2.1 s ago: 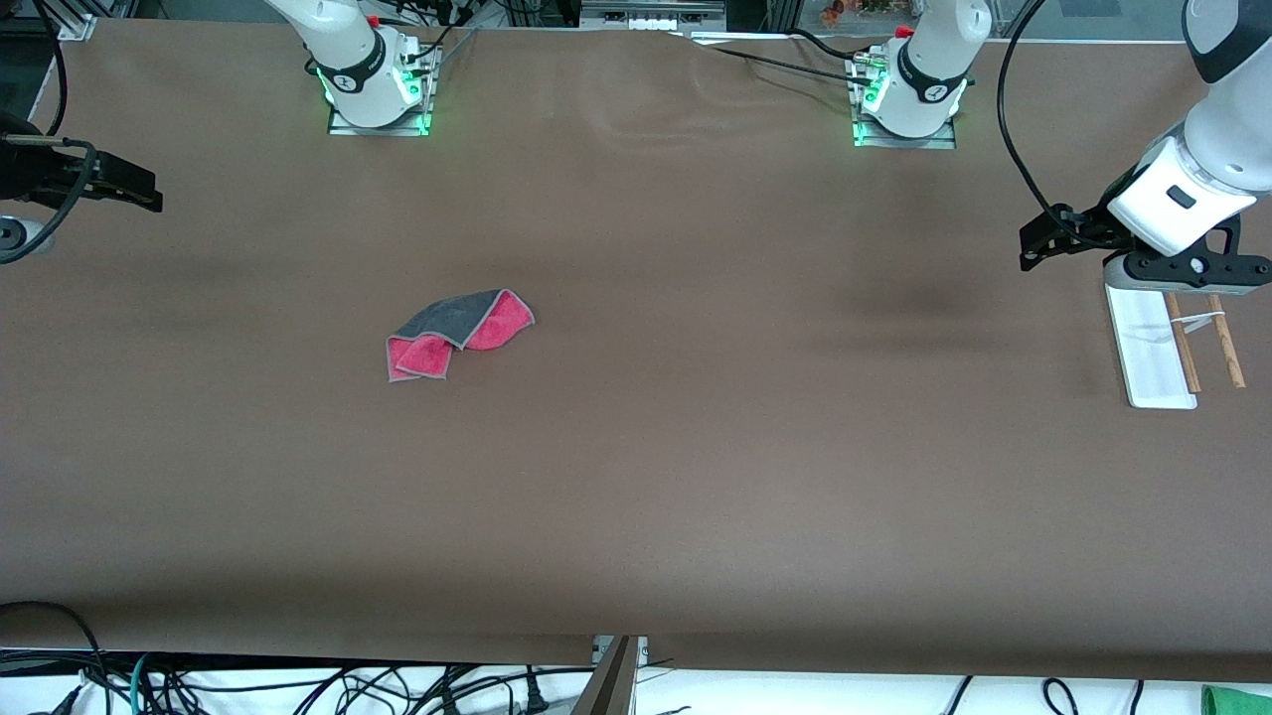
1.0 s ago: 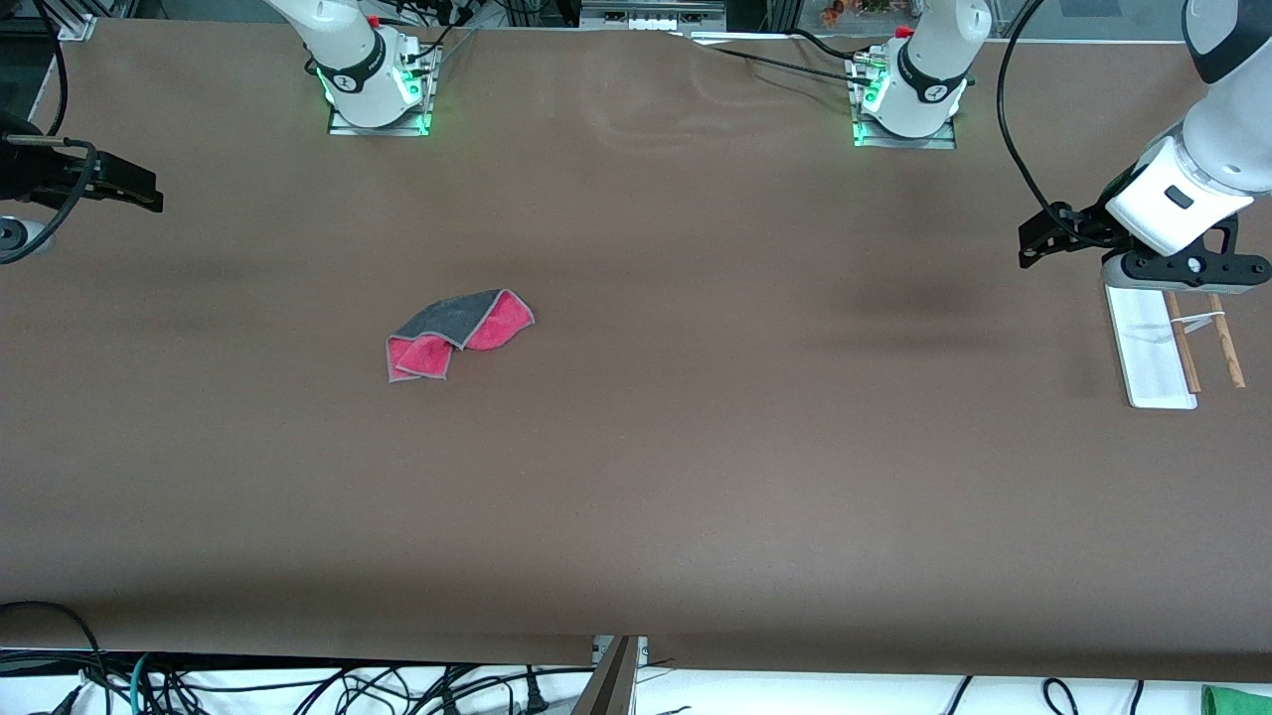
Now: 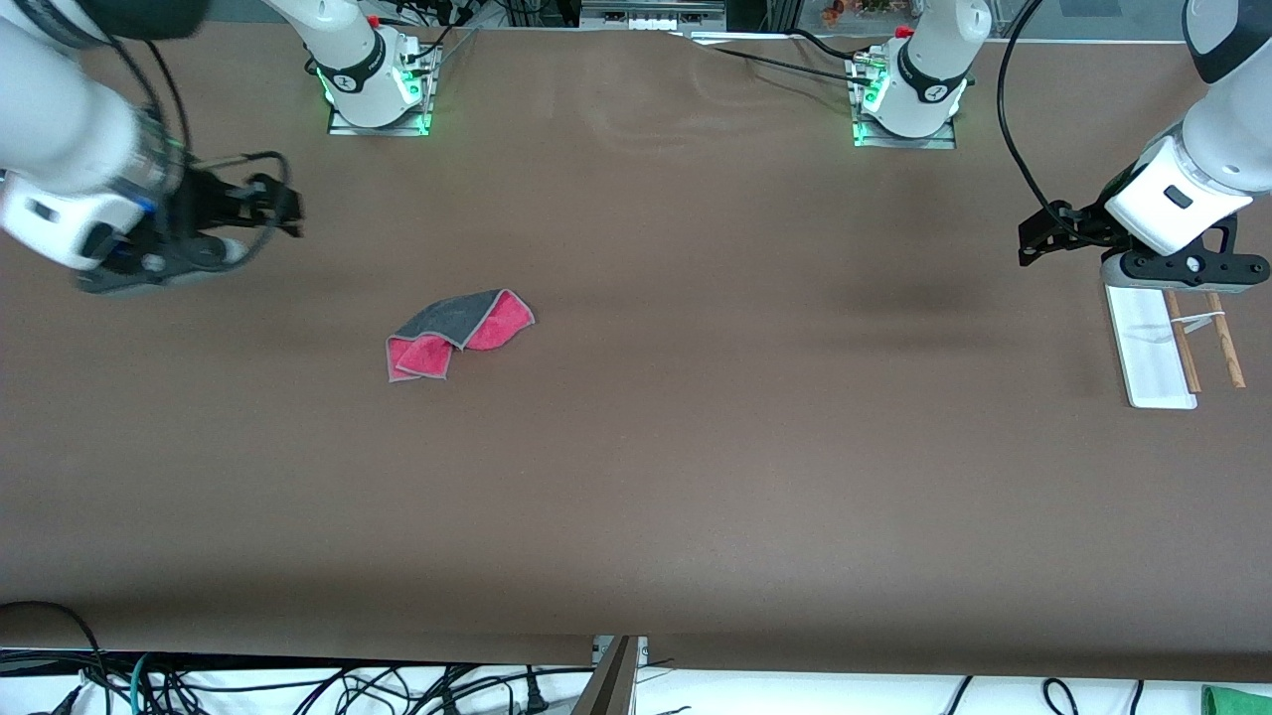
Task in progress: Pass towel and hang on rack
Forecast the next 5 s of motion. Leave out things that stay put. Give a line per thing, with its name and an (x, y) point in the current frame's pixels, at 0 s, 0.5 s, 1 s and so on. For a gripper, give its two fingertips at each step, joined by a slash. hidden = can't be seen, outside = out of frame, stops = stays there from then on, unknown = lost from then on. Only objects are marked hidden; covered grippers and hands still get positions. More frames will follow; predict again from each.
robot's right gripper: (211, 247)/(290, 230) (349, 298)/(410, 273) (396, 323)/(437, 288) (422, 358)/(453, 318) (439, 362)/(468, 322) (445, 354)/(473, 315) (451, 349)/(473, 319) (460, 340)/(470, 327) (460, 339)/(474, 318) (468, 324)/(468, 323) (471, 322)/(472, 321)

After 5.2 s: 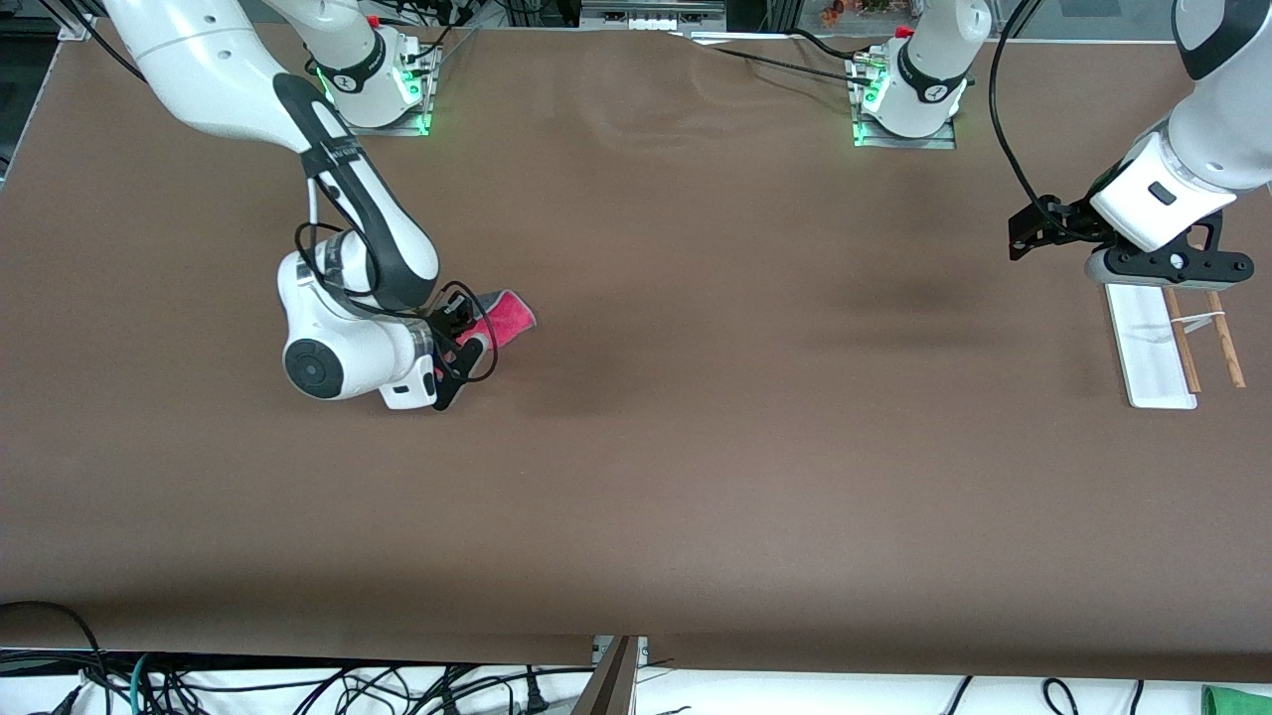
pink and gray towel: (465, 330) (481, 344) (505, 331) (555, 310) (626, 271) (674, 250) (712, 240) (723, 235) (725, 235) (730, 236) (740, 235)
robot's left gripper: (1015, 252)/(1090, 257) (1014, 250)/(1090, 256) (1014, 250)/(1090, 256) (1016, 250)/(1091, 256) (1010, 259)/(1083, 265) (970, 263)/(1024, 284) (927, 272)/(951, 330) (841, 275)/(834, 346) (801, 273)/(788, 337) (779, 267)/(766, 324) (753, 267)/(742, 306)
robot's right gripper: (467, 322)/(468, 321) (461, 313)/(462, 312) (487, 269)/(488, 268) (541, 238)/(541, 237) (627, 211)/(628, 210) (694, 181)/(695, 179) (738, 169)/(738, 168) (749, 162)/(750, 161) (752, 162)/(752, 160) (761, 163)/(762, 161) (779, 157)/(780, 156)

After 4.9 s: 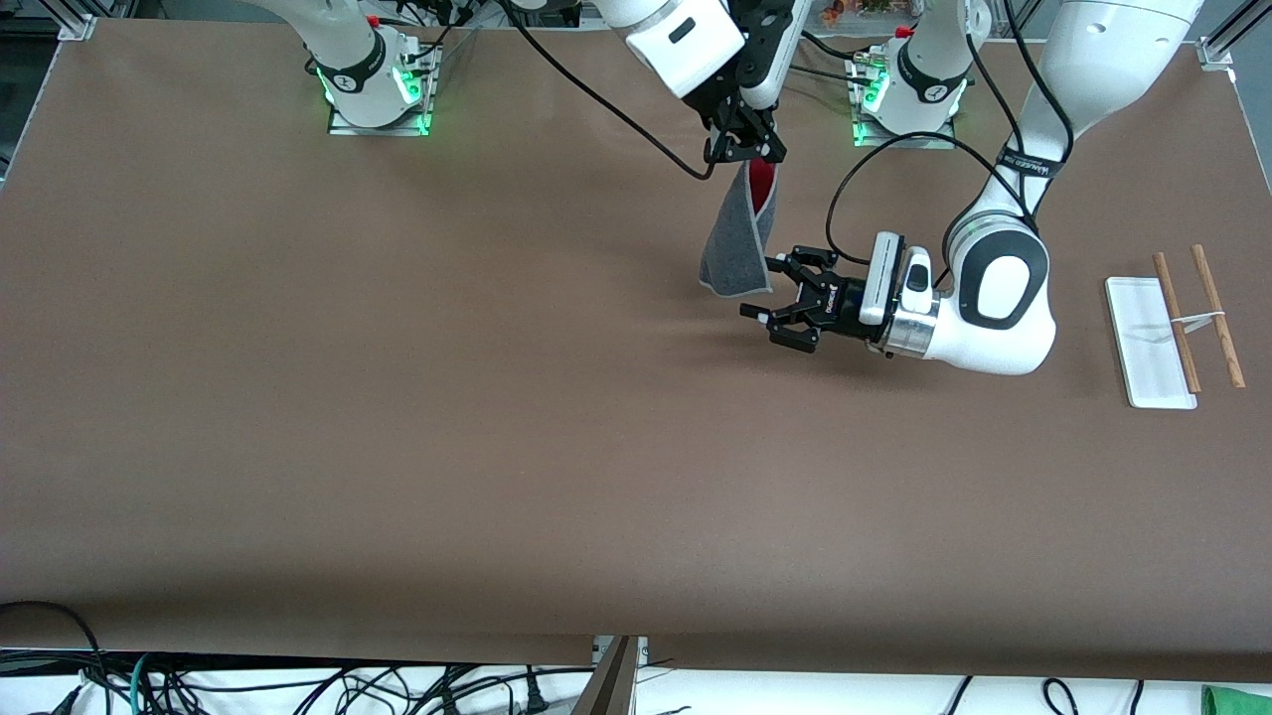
pink and gray towel: (739, 234) (742, 237) (745, 240) (752, 252) (775, 296) (830, 336) (976, 325) (1133, 293) (1200, 290) (1189, 301) (1188, 300)
robot's left gripper: (756, 264)/(743, 310) (745, 285)/(744, 290) (744, 289)/(744, 290) (747, 290)/(746, 291) (765, 294)/(765, 295) (859, 302)/(858, 303) (1026, 272)/(1026, 273) (1250, 250)/(1250, 252) outside outside outside
robot's right gripper: (776, 159)/(777, 158) (788, 156)/(788, 155) (789, 156)/(790, 155) (784, 167)/(791, 150) (725, 206)/(756, 136) (436, 314)/(498, 251) (160, 356)/(248, 320) (45, 302)/(137, 285) (47, 242)/(136, 235) (59, 218)/(145, 212) (61, 218)/(146, 213)

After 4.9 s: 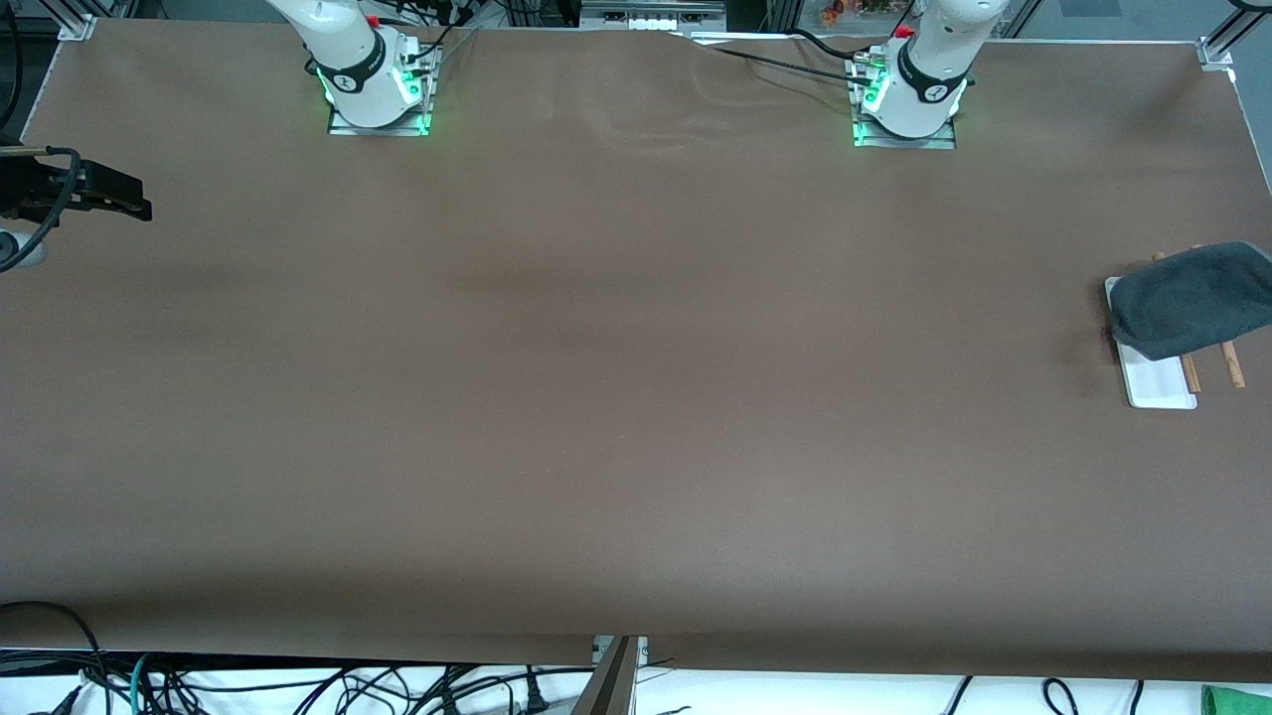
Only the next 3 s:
robot's left gripper: outside outside outside outside (1158, 327)/(1223, 353) (1031, 281)/(1109, 288) (1020, 247)/(1094, 253)

